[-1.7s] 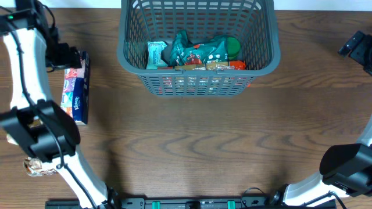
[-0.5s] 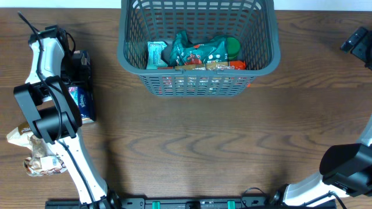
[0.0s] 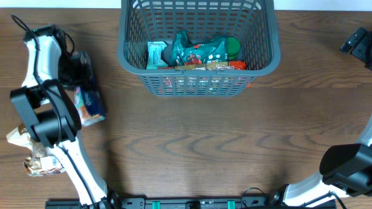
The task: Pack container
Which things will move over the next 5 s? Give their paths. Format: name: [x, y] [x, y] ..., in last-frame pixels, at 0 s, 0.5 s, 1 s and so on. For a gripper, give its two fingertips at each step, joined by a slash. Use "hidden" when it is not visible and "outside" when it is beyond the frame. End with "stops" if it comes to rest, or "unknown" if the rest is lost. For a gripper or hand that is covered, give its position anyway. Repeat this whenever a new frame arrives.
blue Kleenex tissue multipack: [85, 89] [124, 47] [156, 27] [184, 23] [184, 29] stops
left gripper: [81, 60]/[87, 82] [140, 21]/[142, 43] [176, 7]/[178, 29] [199, 9]/[201, 31] [187, 8]/[179, 33] [122, 7]/[128, 23] [40, 38]/[50, 64] [37, 75]/[50, 96] [34, 113]/[50, 128] [34, 113]/[56, 132] [36, 115]/[58, 134]
right gripper: [342, 51]/[361, 29] [341, 52]/[359, 31] [339, 54]/[358, 32] [338, 55]/[357, 34] [338, 55]/[357, 34] [338, 56]/[356, 35] [337, 56]/[356, 35] [337, 55]/[356, 34] [338, 55]/[356, 33] [338, 53]/[357, 31] [339, 51]/[358, 30]

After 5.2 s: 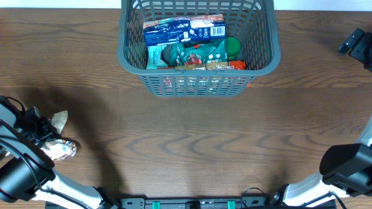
cream and brown snack pouch: [50, 138] [57, 76] [135, 25] [177, 24] [181, 32] [177, 41] [176, 44] [176, 45] stops
left gripper: [40, 118]/[56, 135] [46, 56]/[58, 74] [128, 11]/[128, 29] [181, 10]/[177, 27] [187, 18]/[185, 42] [170, 9]/[175, 35] [85, 0]/[107, 27] [74, 27]/[107, 59] [66, 88]/[116, 103] [65, 99]/[116, 107] [65, 99]/[117, 107]
right gripper: [339, 51]/[359, 30] [339, 52]/[358, 30] [339, 52]/[358, 30] [338, 53]/[357, 31] [337, 54]/[356, 31] [336, 48]/[353, 27] [314, 31]/[326, 10] [313, 56]/[353, 27] [284, 102]/[323, 92] [276, 127]/[308, 113] [275, 130]/[308, 119]

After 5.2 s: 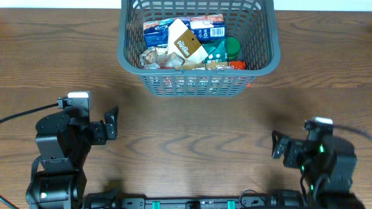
left gripper: [65, 99]/[117, 107] [65, 99]/[117, 107] [65, 99]/[117, 107] [65, 99]/[117, 107] [65, 99]/[117, 107] [65, 99]/[117, 107] [63, 108]/[115, 111] [67, 112]/[116, 110] [79, 112]/[123, 111] [92, 114]/[133, 117] [93, 114]/[133, 118]
right gripper: [274, 132]/[308, 122] [263, 129]/[303, 129] [256, 114]/[298, 109] [258, 115]/[299, 113] [261, 115]/[302, 115] stops

